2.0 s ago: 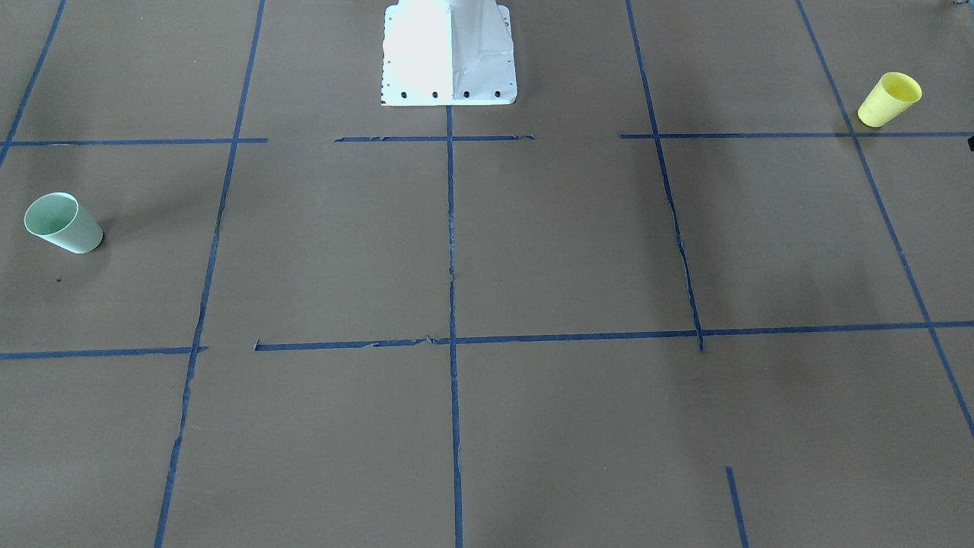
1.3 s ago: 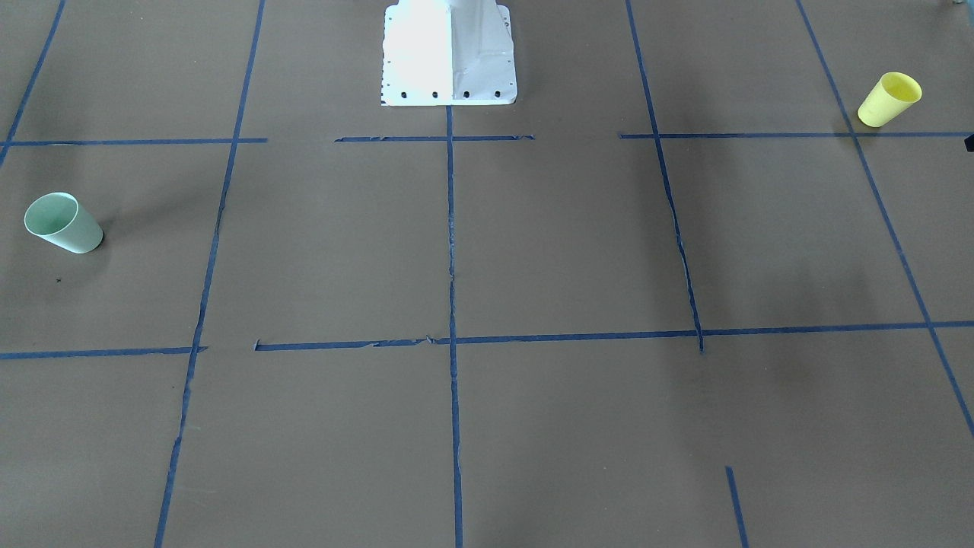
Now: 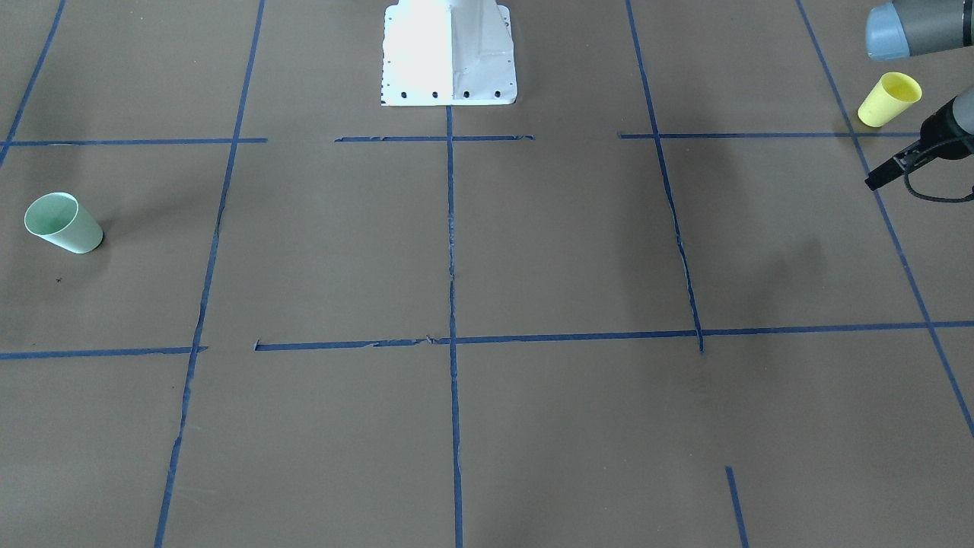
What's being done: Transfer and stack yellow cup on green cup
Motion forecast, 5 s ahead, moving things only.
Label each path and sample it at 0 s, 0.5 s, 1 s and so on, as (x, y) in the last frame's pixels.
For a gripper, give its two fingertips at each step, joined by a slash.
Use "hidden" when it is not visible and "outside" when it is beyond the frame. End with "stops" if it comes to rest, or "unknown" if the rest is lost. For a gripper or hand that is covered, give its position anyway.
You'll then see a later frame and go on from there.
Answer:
yellow cup: (889, 99) (889, 99) (889, 99) (889, 99) (889, 99) (889, 99) (889, 99) (889, 99) (899, 96) (928, 85) (916, 149)
robot's left gripper: (924, 162)/(878, 186) (900, 168)/(865, 205) (895, 153)/(880, 200) (914, 103)/(919, 152) (895, 83)/(923, 122) (870, 86)/(897, 123) (869, 88)/(894, 124) (880, 90)/(907, 124) (899, 86)/(925, 115) (933, 79)/(953, 104) (970, 112)/outside

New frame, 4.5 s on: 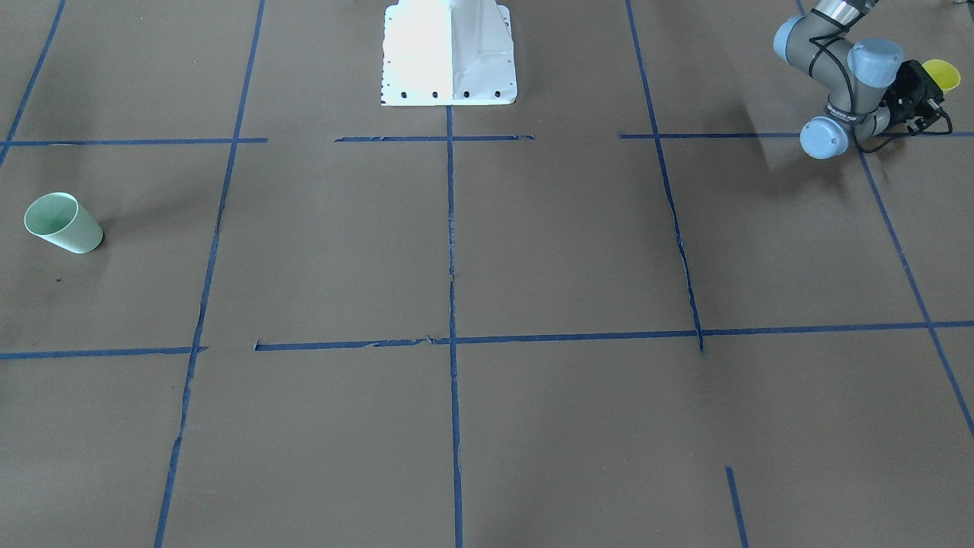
yellow cup: (928, 85) (916, 149) (903, 213) (890, 277) (777, 277) (663, 277) (563, 254) (503, 198) (476, 172) (460, 160) (456, 157)
robot's left gripper: (933, 79)/(953, 104) (970, 112)/outside (965, 193)/(961, 230) (910, 273)/(892, 308) (818, 343)/(779, 359) (673, 341)/(628, 335) (565, 288)/(532, 261) (499, 229)/(476, 198) (475, 207)/(457, 177) (460, 194)/(443, 163) (455, 188)/(438, 157)
robot's right gripper: outside outside outside (34, 178)/outside (165, 184)/(109, 213) (267, 165)/(213, 194) (340, 162)/(286, 186) (394, 178)/(339, 197) (423, 163)/(368, 183) (447, 156)/(393, 176) (455, 157)/(403, 175)

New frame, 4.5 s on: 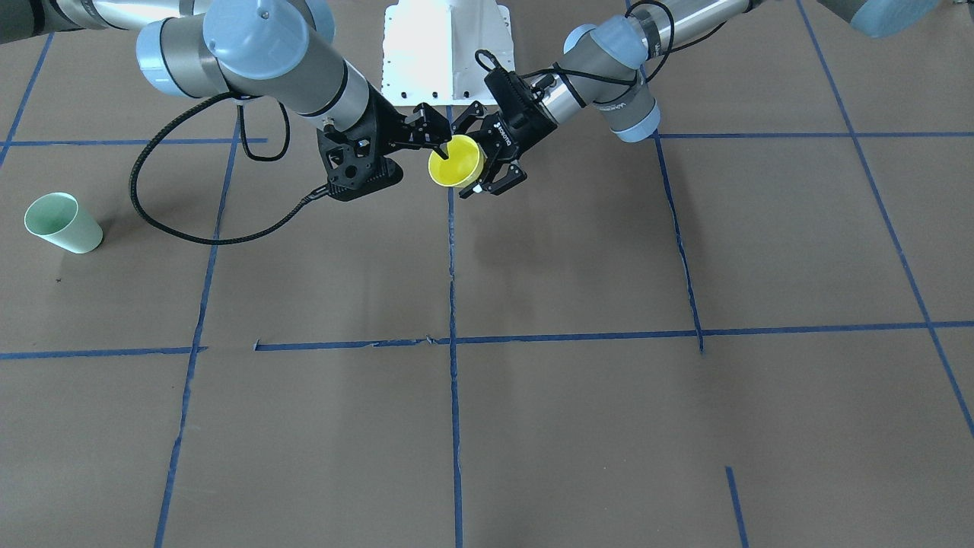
yellow cup: (460, 160) (456, 157) (452, 154) (447, 151) (448, 153) (430, 167) (375, 202) (252, 217) (97, 222) (38, 212) (26, 193)
robot's left gripper: (460, 194)/(443, 163) (455, 188)/(438, 157) (452, 186)/(435, 155) (445, 183)/(429, 152) (447, 185)/(426, 145) (449, 186)/(427, 143) (448, 185)/(426, 141) (449, 186)/(424, 141) (446, 199)/(415, 156) (456, 212)/(420, 172) (488, 226)/(446, 195)
robot's right gripper: (447, 156)/(393, 176) (455, 157)/(403, 175) (454, 157)/(404, 174) (449, 163)/(416, 174) (434, 169)/(431, 170) (432, 170)/(430, 170) (383, 201)/(381, 201) (223, 249)/(221, 248) (51, 239)/(49, 239) (6, 199)/(4, 199) (2, 192)/(0, 191)

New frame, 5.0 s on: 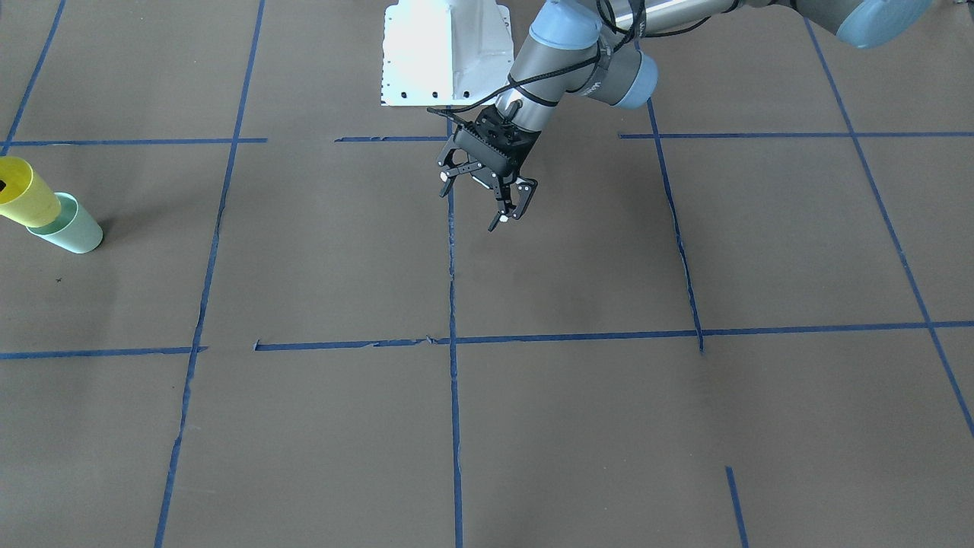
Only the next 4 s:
yellow cup: (26, 193) (48, 209) (56, 215) stops
robot's left gripper: (488, 226)/(446, 195) (536, 235)/(488, 209) (617, 256)/(564, 239) (763, 272)/(706, 271) (938, 262)/(873, 252) outside outside outside outside
robot's right gripper: (2, 192)/(0, 191) (8, 192)/(6, 191) (27, 195)/outside (26, 206)/outside outside outside outside outside outside

